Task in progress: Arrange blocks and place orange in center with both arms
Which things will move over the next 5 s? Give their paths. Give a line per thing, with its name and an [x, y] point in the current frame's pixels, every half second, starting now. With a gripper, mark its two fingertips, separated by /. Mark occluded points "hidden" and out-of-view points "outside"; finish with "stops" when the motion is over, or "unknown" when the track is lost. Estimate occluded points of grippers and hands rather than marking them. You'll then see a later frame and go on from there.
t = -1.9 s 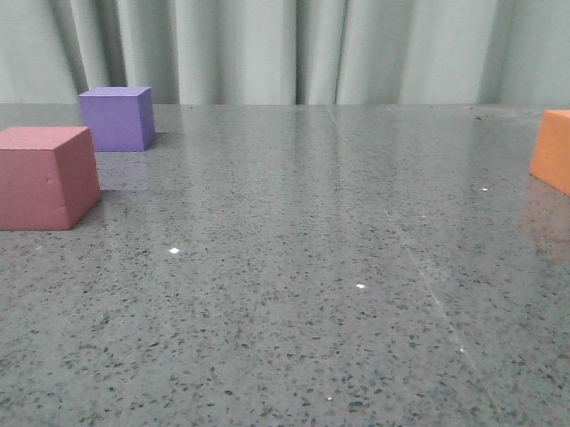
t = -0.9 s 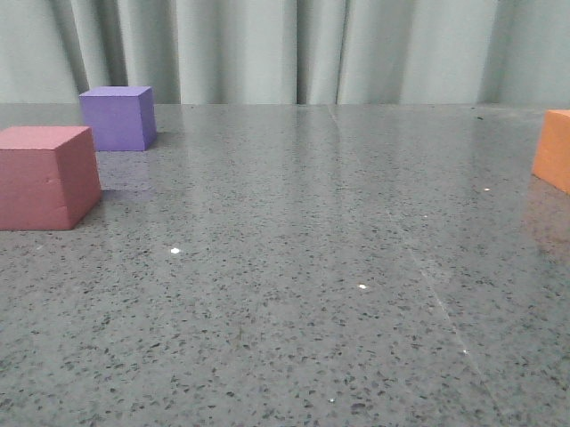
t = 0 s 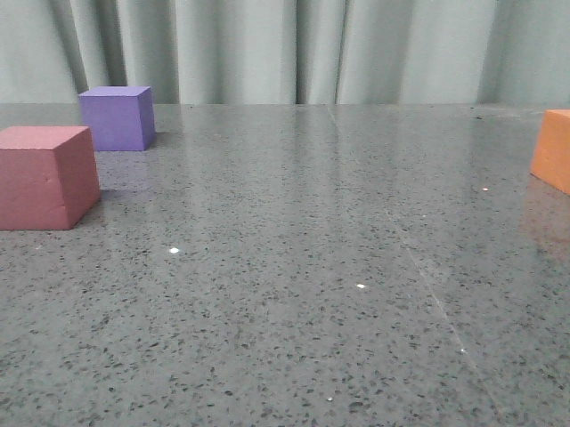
orange foam block: [566, 152] [566, 152] [566, 152] [566, 152] [566, 152] [566, 152] [566, 152] [567, 152] [568, 152] [547, 114] [443, 40]
robot's right gripper: outside outside outside outside outside outside outside outside [563, 159]/outside [557, 130]/outside [399, 48]/[450, 57]

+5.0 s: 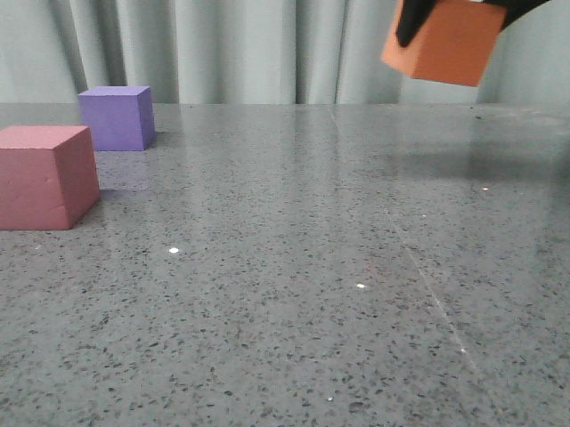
orange foam block: [443, 40] [305, 86] [278, 136] [273, 139] stops
robot's right gripper: [399, 48]/[450, 57] [273, 94]/[321, 100] [252, 141]/[300, 143] [240, 143]/[301, 148] [246, 83]/[309, 86] outside outside outside outside outside outside

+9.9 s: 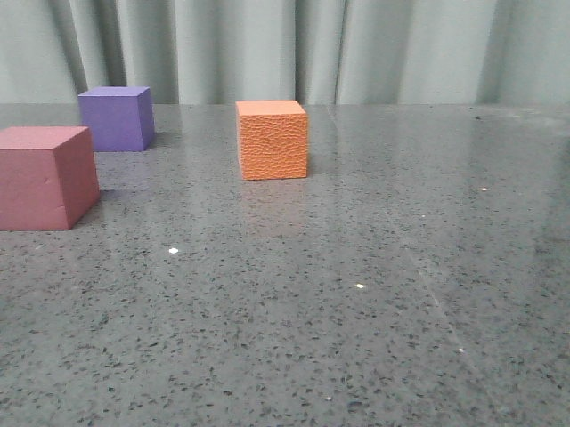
orange foam block: [273, 139] [273, 139] [273, 139] [273, 139] [273, 139] [273, 139] [273, 139] [239, 93] [205, 47] [172, 33] [138, 68]
robot's left gripper: outside outside outside [252, 33]/[321, 13] [252, 38]/[320, 23] [248, 52]/[316, 37] [251, 120]/[315, 111] [262, 134]/[304, 128] [246, 32]/[290, 25] [111, 29]/[156, 25] [72, 79]/[117, 77]

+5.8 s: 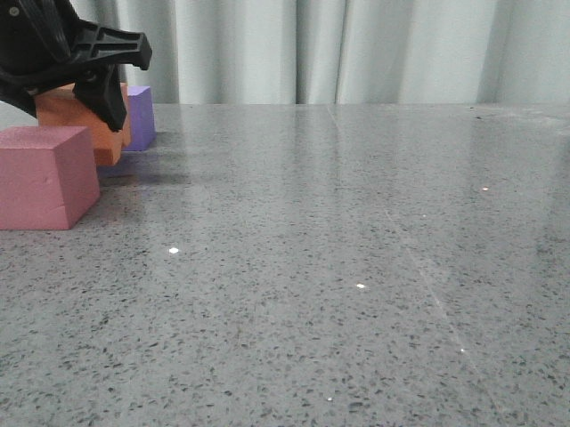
orange foam block: [84, 123] [84, 130] [85, 137] [82, 140] stops
robot's left gripper: [84, 113]/[126, 112] [84, 118]/[126, 117] [86, 130]/[128, 130] [69, 136]/[135, 137] [22, 27]/[103, 24] outside outside outside outside outside outside

